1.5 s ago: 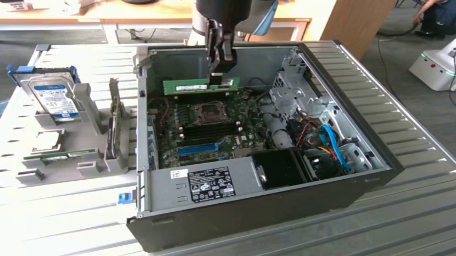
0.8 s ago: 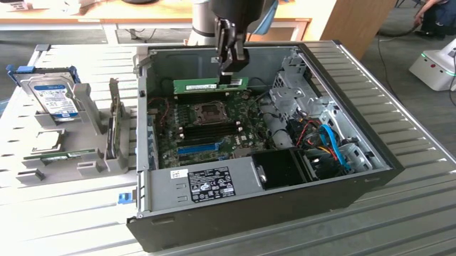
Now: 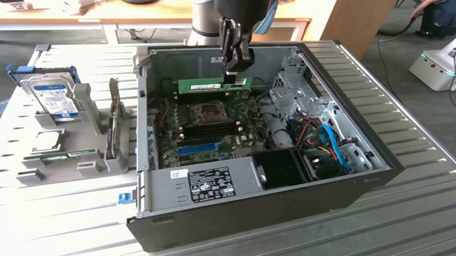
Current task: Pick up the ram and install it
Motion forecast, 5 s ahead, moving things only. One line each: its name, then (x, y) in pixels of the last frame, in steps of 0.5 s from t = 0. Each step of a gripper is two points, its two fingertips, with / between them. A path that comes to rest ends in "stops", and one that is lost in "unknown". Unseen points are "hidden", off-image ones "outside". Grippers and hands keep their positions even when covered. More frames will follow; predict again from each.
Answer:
green RAM stick: (215, 85) (215, 88) (215, 92) (215, 95) (214, 97) (214, 97) (214, 96) (213, 95) (213, 93) (212, 91) (212, 89)
black robot gripper: (229, 84)/(229, 81) (229, 87)/(229, 84) (229, 91)/(229, 88) (228, 94)/(228, 91) (227, 97)/(227, 94) (227, 97)/(227, 94) (227, 96)/(227, 93) (226, 94)/(226, 91) (225, 92)/(225, 89) (225, 90)/(225, 88) (225, 89)/(225, 86)

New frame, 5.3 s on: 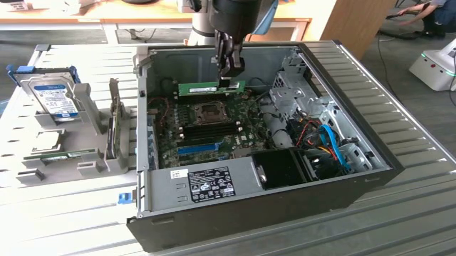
green RAM stick: (212, 88) (212, 88) (213, 88) (213, 88) (214, 89) (213, 91) (213, 93) (213, 95) (213, 97) stops
black robot gripper: (224, 87)/(224, 85) (225, 87)/(225, 85) (225, 87)/(225, 85) (226, 87)/(226, 85) (226, 88)/(226, 86) (226, 91)/(226, 88) (225, 93)/(225, 90) (225, 95)/(225, 92) (225, 97)/(225, 94) stops

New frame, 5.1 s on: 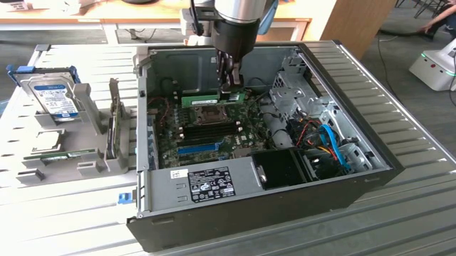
green RAM stick: (213, 100) (212, 102) (212, 104) (212, 106) (212, 107) (212, 109) (212, 111) (211, 113) (211, 115) (211, 117) (211, 119)
black robot gripper: (224, 100)/(224, 97) (224, 102)/(224, 99) (224, 104)/(224, 101) (224, 106)/(224, 103) (224, 107)/(224, 105) (223, 110)/(223, 107) (223, 112)/(223, 109) (223, 114)/(223, 111) (222, 116)/(222, 113) (222, 118)/(222, 115) (222, 120)/(222, 117)

